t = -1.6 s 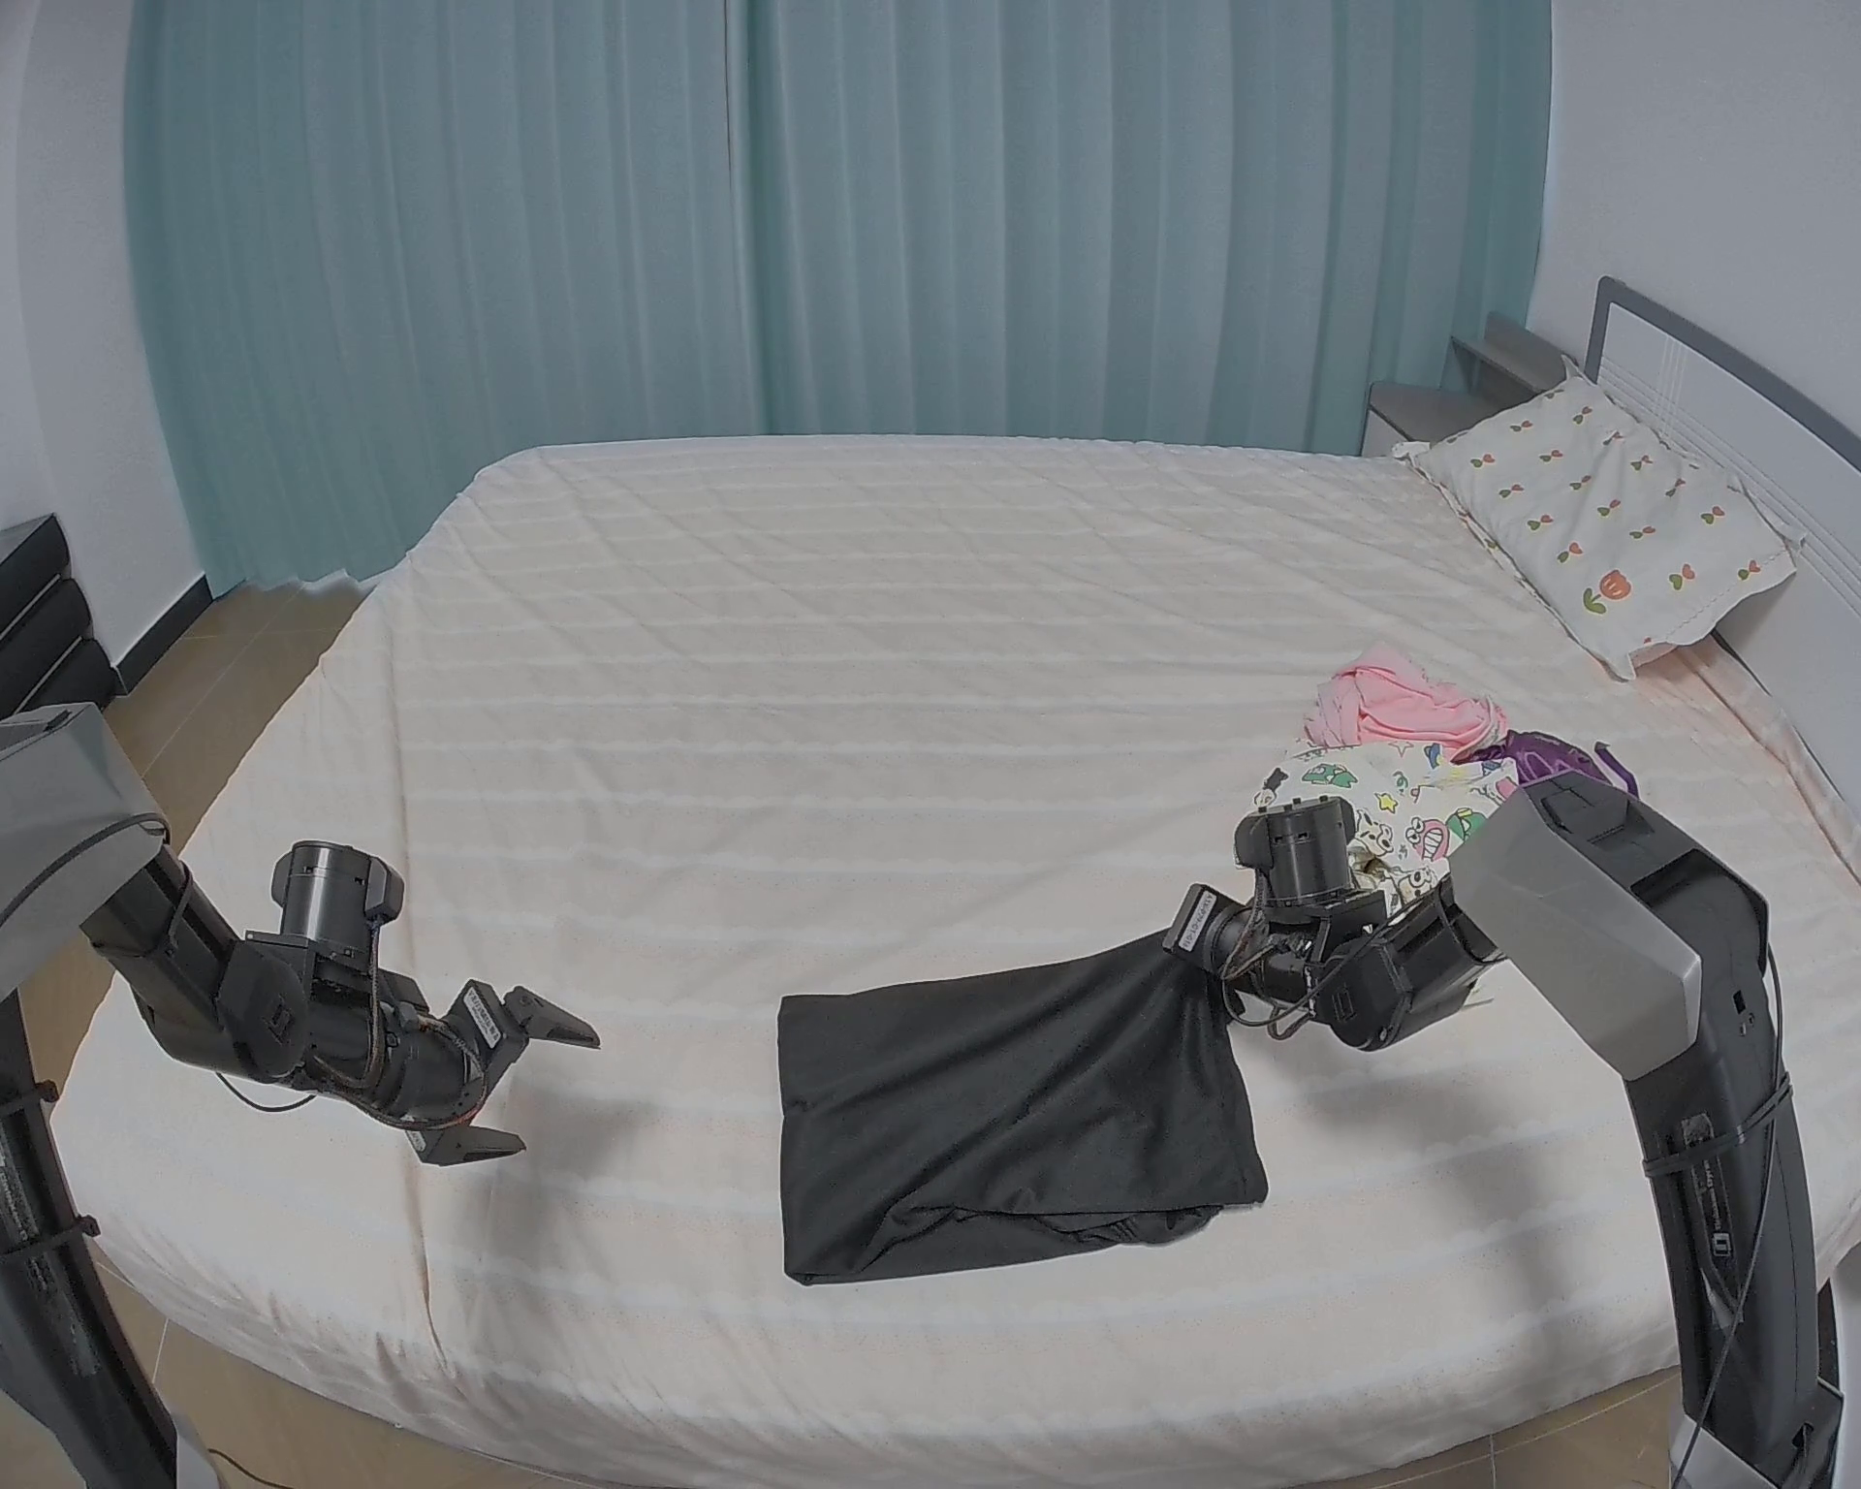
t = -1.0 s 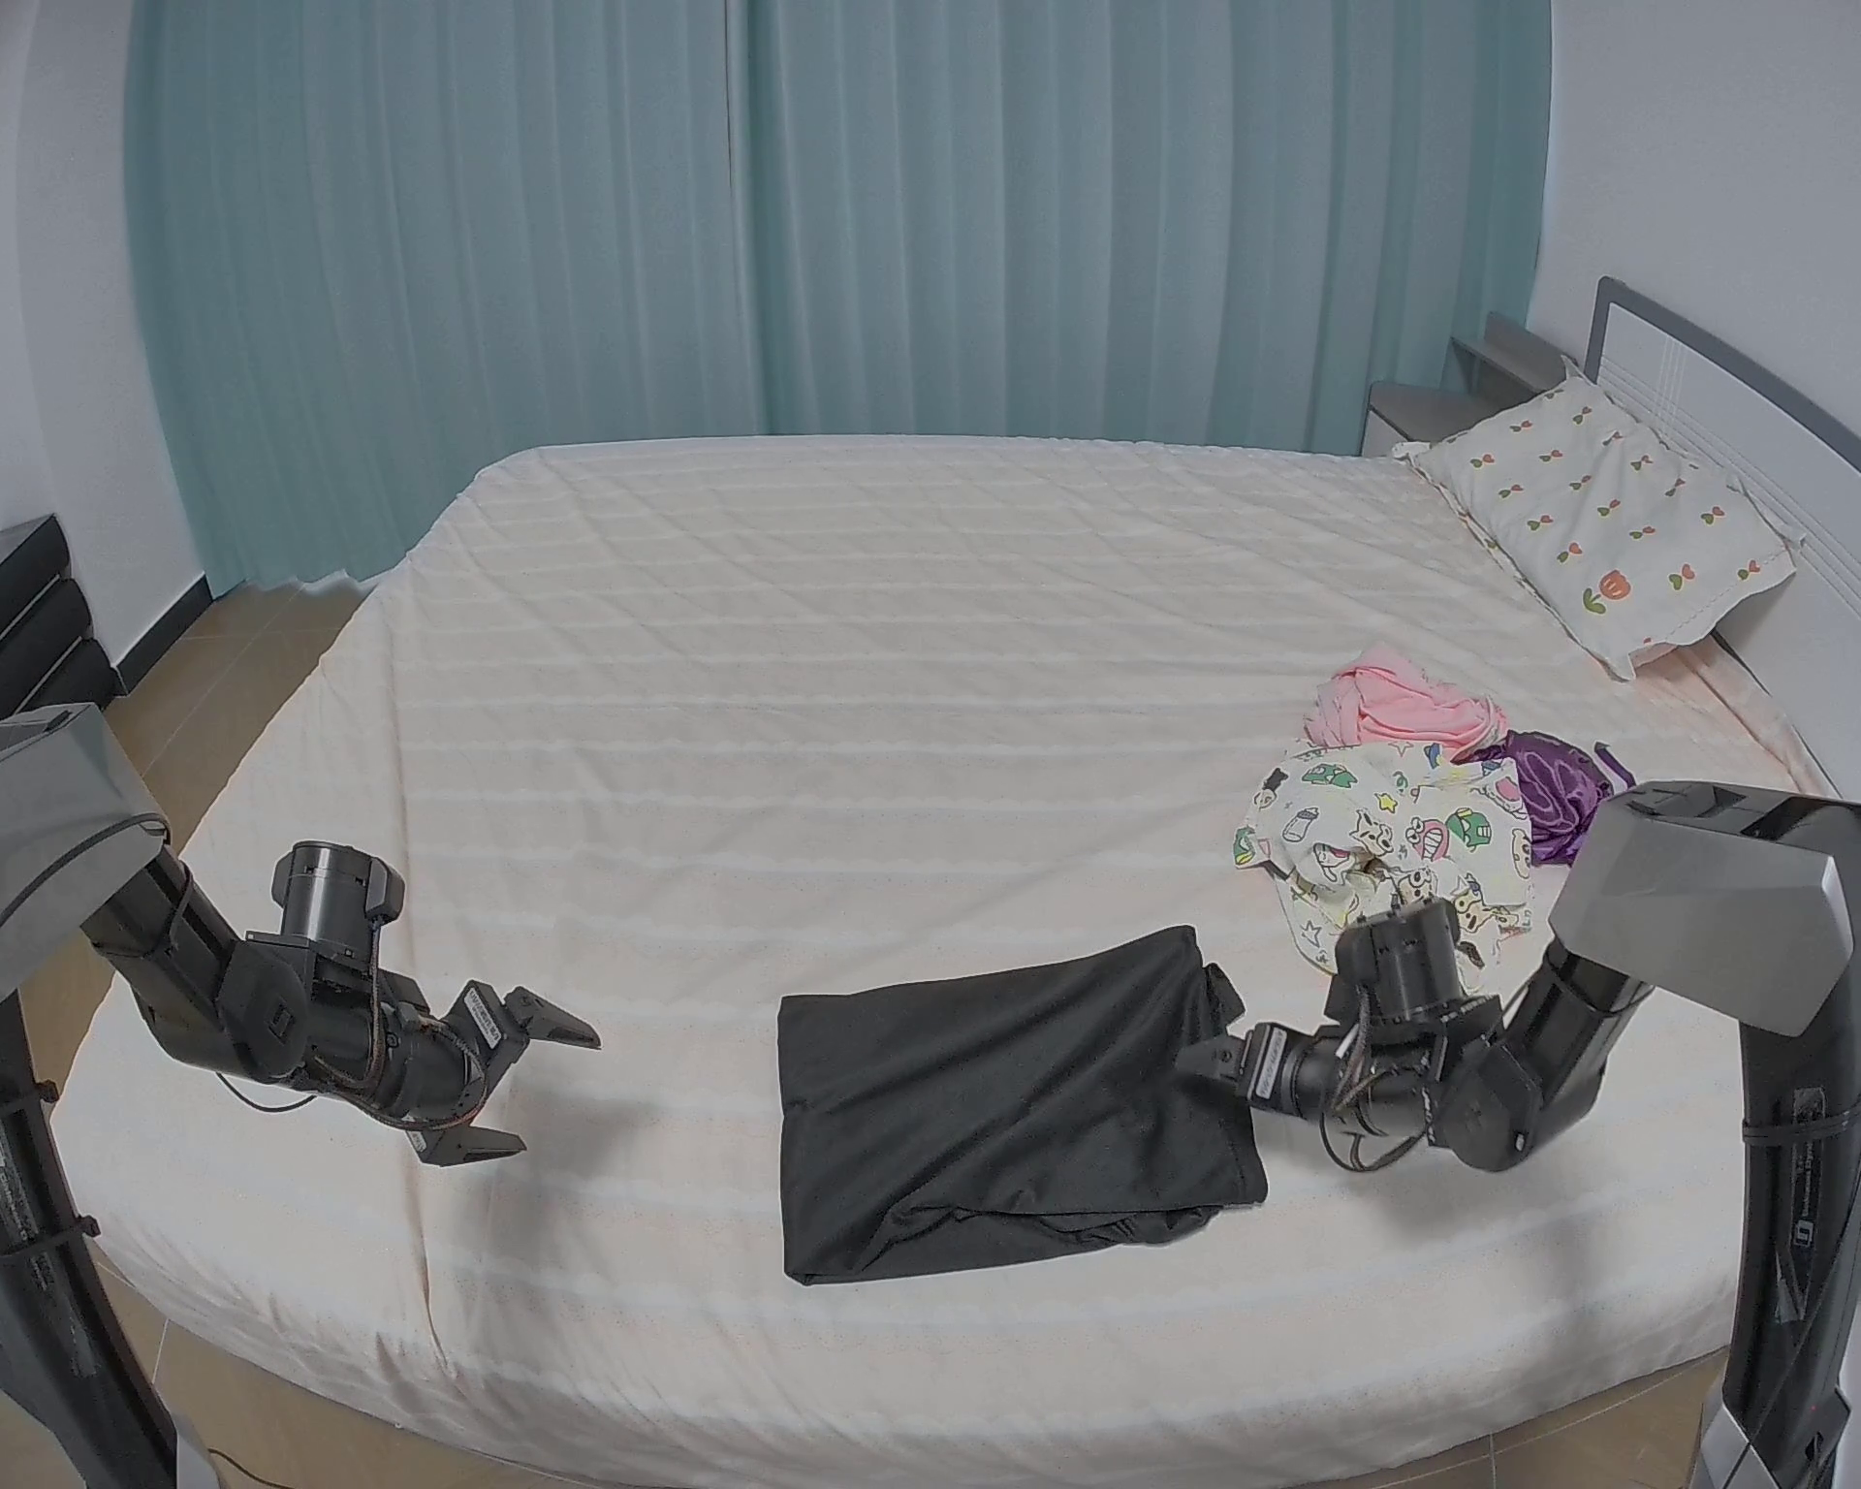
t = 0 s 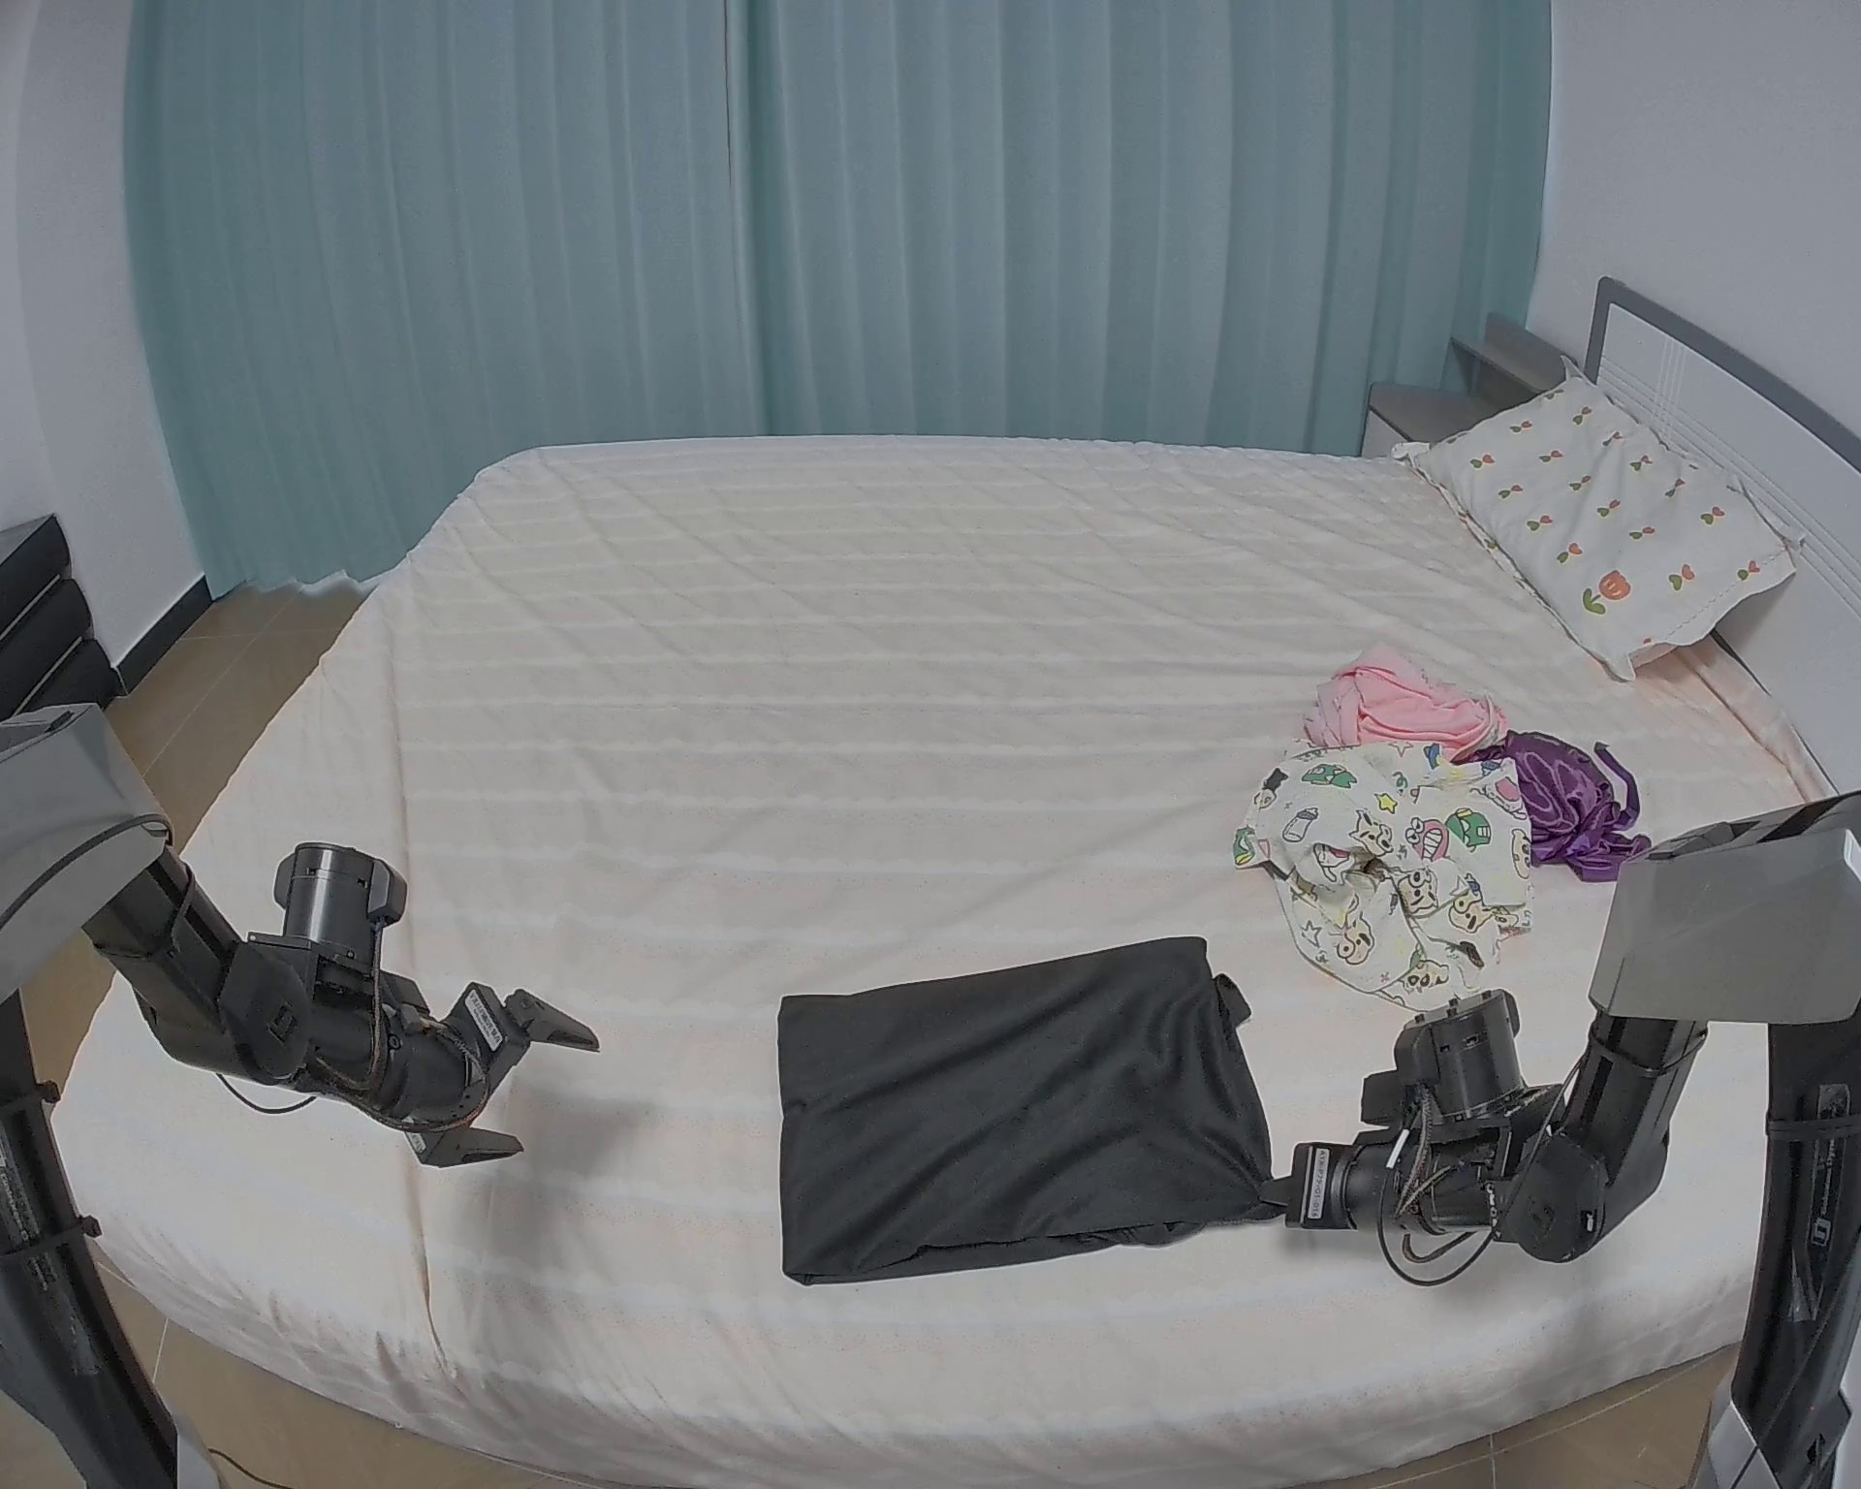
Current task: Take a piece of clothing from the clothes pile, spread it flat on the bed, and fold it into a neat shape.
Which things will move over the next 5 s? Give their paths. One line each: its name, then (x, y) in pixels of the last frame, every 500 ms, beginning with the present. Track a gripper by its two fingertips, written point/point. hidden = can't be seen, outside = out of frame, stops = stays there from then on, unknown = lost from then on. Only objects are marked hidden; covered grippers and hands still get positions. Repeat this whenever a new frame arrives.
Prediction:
robot's left gripper: (519, 1142)/(593, 1044) (519, 1142)/(593, 1044) (519, 1142)/(593, 1043) (519, 1142)/(593, 1043) (519, 1145)/(593, 1046) (519, 1145)/(593, 1046) (519, 1145)/(593, 1046) (519, 1145)/(593, 1046) (519, 1142)/(594, 1044) (659, 1103)/(764, 1032) (742, 1102)/(859, 1069)
robot's right gripper: (1268, 1185)/(1273, 1185) (1298, 1194)/(1304, 1194) (1303, 1193)/(1325, 1193) (1209, 1001)/(1301, 1034) (1137, 920)/(1230, 965) (1190, 932)/(1196, 934) (1218, 928)/(1223, 931) (1187, 914)/(1266, 960) (1232, 977)/(1319, 1031) (1290, 1037)/(1366, 1101) (1288, 1065)/(1362, 1129)

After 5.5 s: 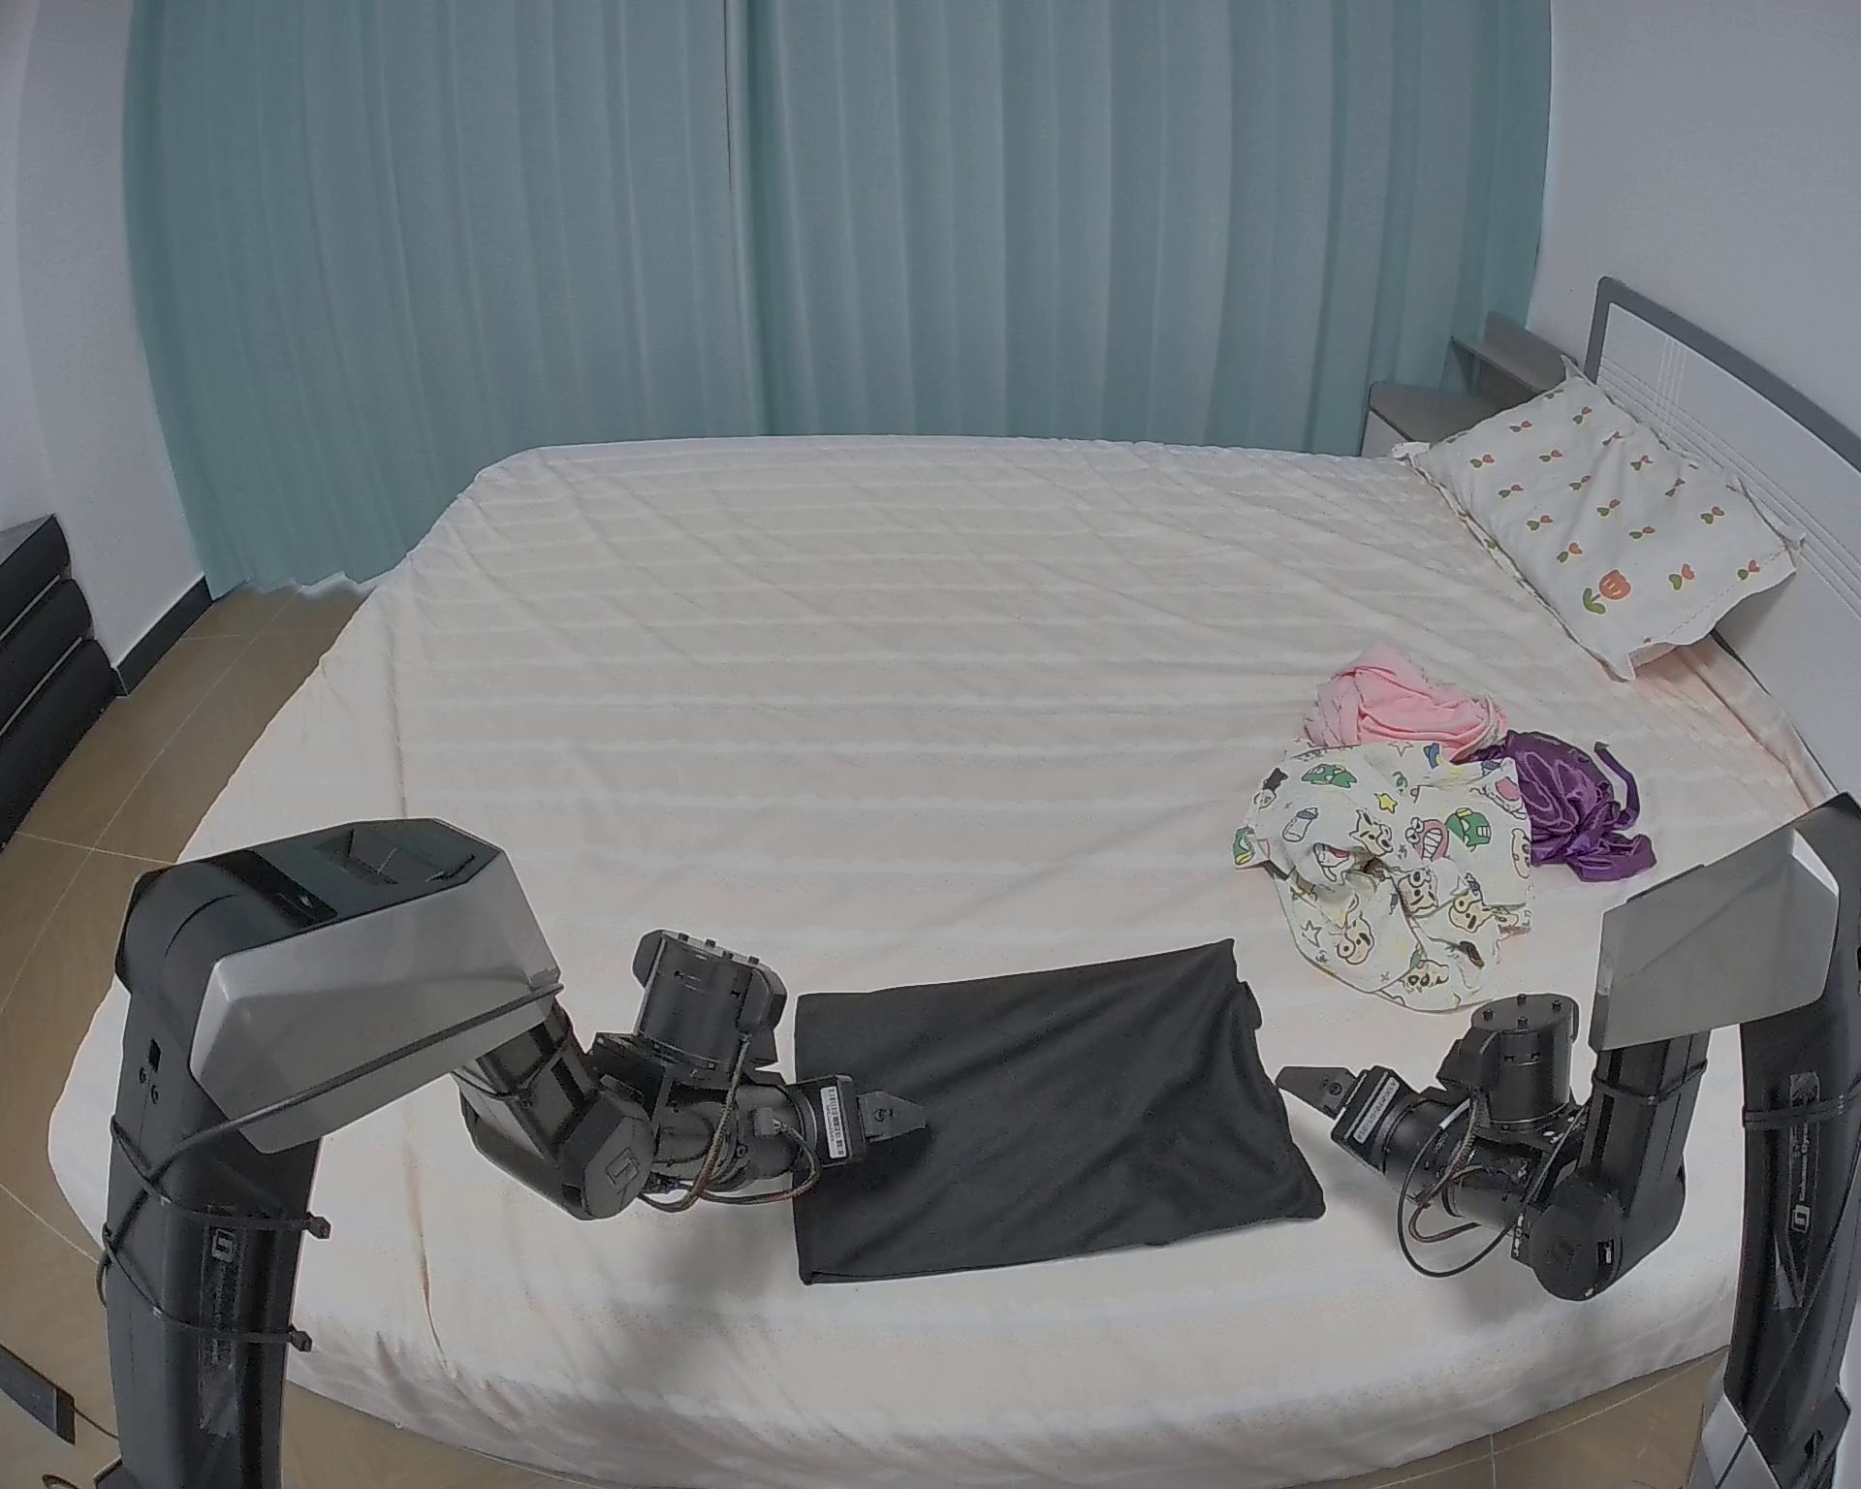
black folded garment: (1044, 1117) (1044, 1117) (1044, 1118) (1044, 1119) (1031, 1127) (1024, 1133) (1025, 1141) (1032, 1157) (1032, 1158) (1037, 1162) (1061, 1172)
robot's left gripper: (797, 1138)/(915, 1116) (823, 1137)/(935, 1118) (856, 1136)/(865, 1135) (829, 1128)/(839, 1126) (805, 1118)/(815, 1116) (798, 1119)/(808, 1116) (795, 1128)/(804, 1126) (748, 1152)/(862, 1126) (705, 1111)/(813, 1072) (678, 1077)/(781, 1030) (724, 1035)/(823, 976)
robot's right gripper: (1285, 1073)/(1360, 1135) (1285, 1078)/(1360, 1140) (1281, 1088)/(1356, 1151) (1281, 1087)/(1354, 1150) (1279, 1097)/(1353, 1160) (1279, 1098)/(1352, 1160) (1278, 1096)/(1352, 1158) (1261, 1113)/(1337, 1171) (1204, 1224)/(1303, 1230) (1263, 1269)/(1269, 1268) (1304, 1303)/(1310, 1302)

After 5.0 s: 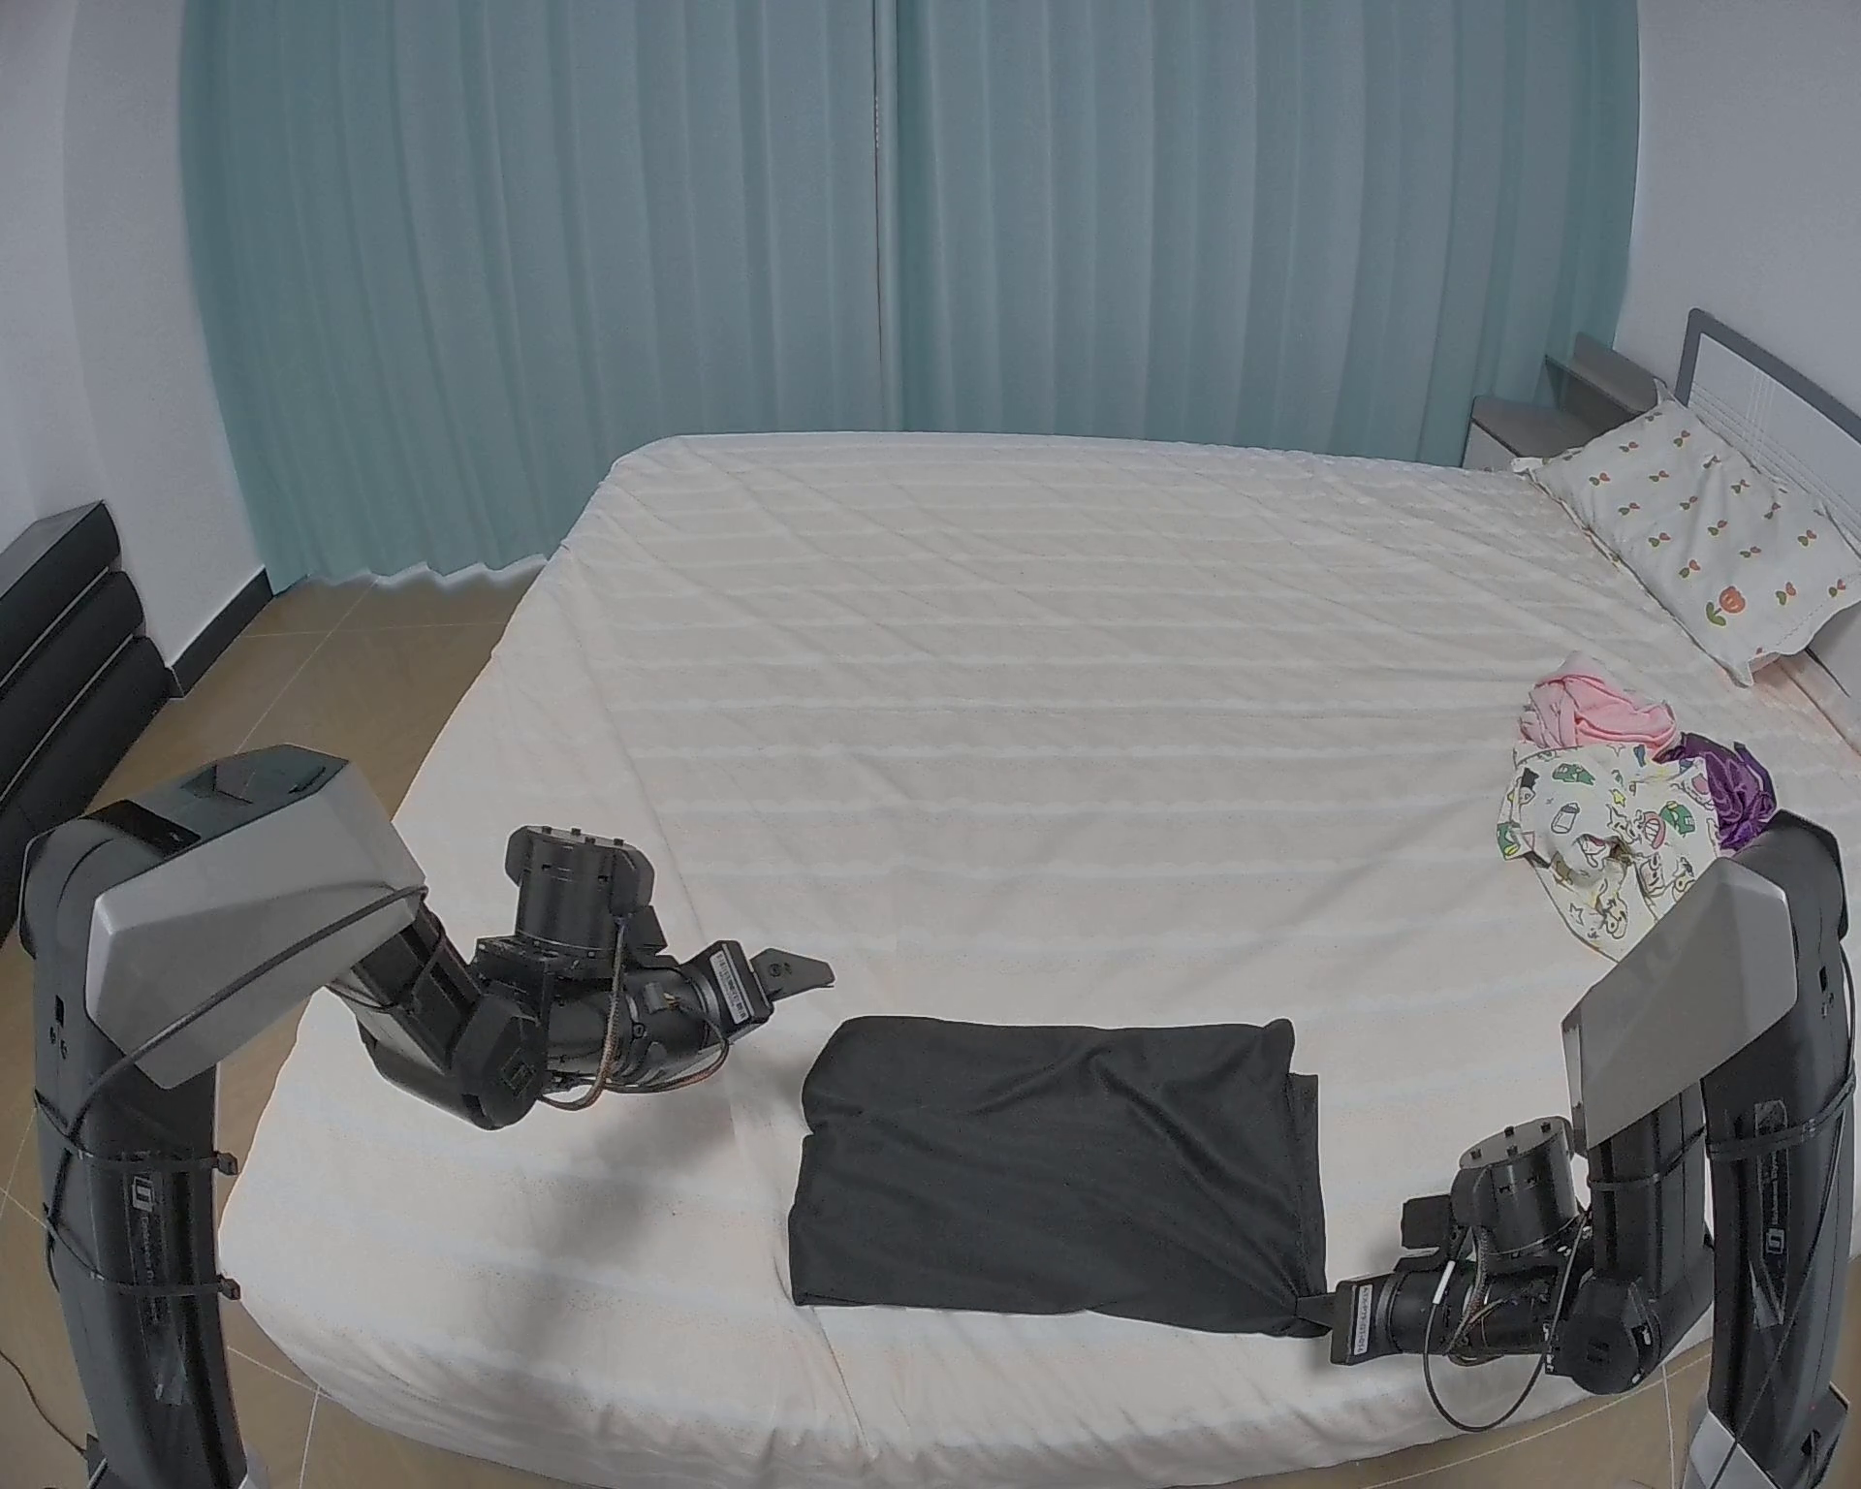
robot's left gripper: (724, 1035)/(823, 976) (802, 1048)/(910, 1000) (861, 1043)/(880, 1036) (852, 1024)/(859, 1021) (846, 1015)/(852, 1011) (843, 1019)/(850, 1015) (839, 1015)/(846, 1011) (841, 1018)/(847, 1014) (836, 1027)/(854, 1017) (782, 1043)/(882, 984) (603, 891)/(696, 808)
robot's right gripper: (1304, 1303)/(1310, 1302) (1255, 1301)/(1358, 1286) (1247, 1239)/(1341, 1252) (1276, 1064)/(1348, 1109) (1251, 1001)/(1320, 1048) (1250, 1026)/(1263, 1033) (1287, 1022)/(1291, 1025) (1294, 988)/(1298, 991) (1290, 999)/(1302, 1007) (1303, 960)/(1369, 1015) (1428, 891)/(1489, 959)

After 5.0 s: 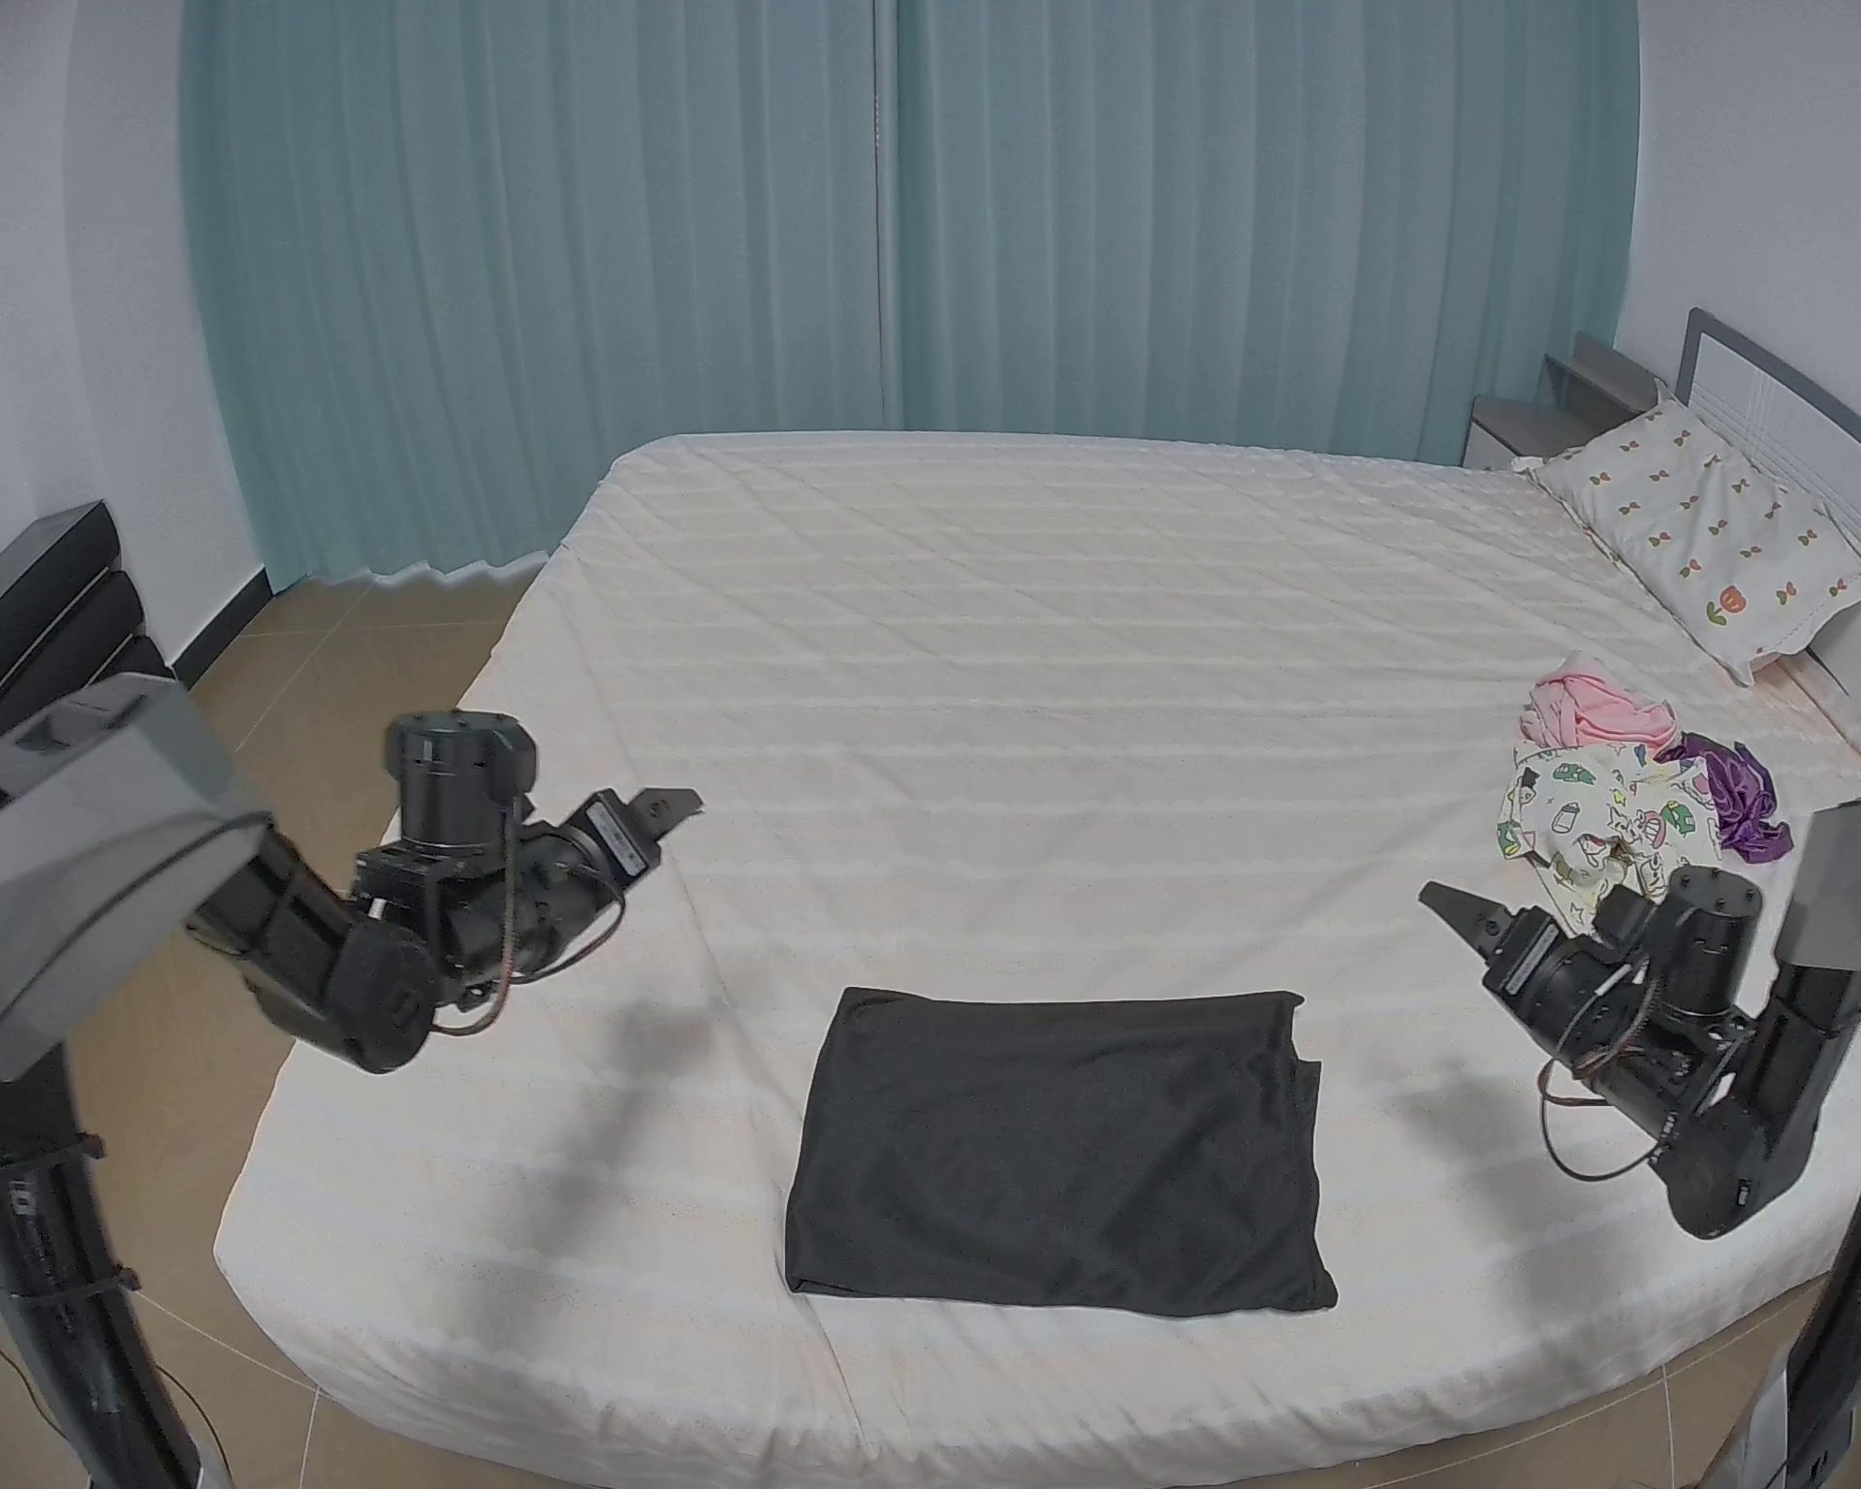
robot's left gripper: (603, 891)/(696, 808) (370, 923)/(466, 842) (186, 984)/(280, 926) outside/(89, 1089) (23, 1218)/(132, 1241) (72, 1224)/(190, 1286) (79, 1239)/(198, 1294) stops
robot's right gripper: (1428, 891)/(1489, 959) (1591, 901)/(1659, 940) (1715, 1074)/(1774, 1076) (1733, 1246)/(1820, 1180) (1765, 1247)/outside (1769, 1245)/outside (1798, 1222)/outside (1747, 1266)/(1847, 1195) (1755, 1252)/(1854, 1169) (1739, 1266)/(1835, 1188) (1734, 1278)/(1827, 1185)

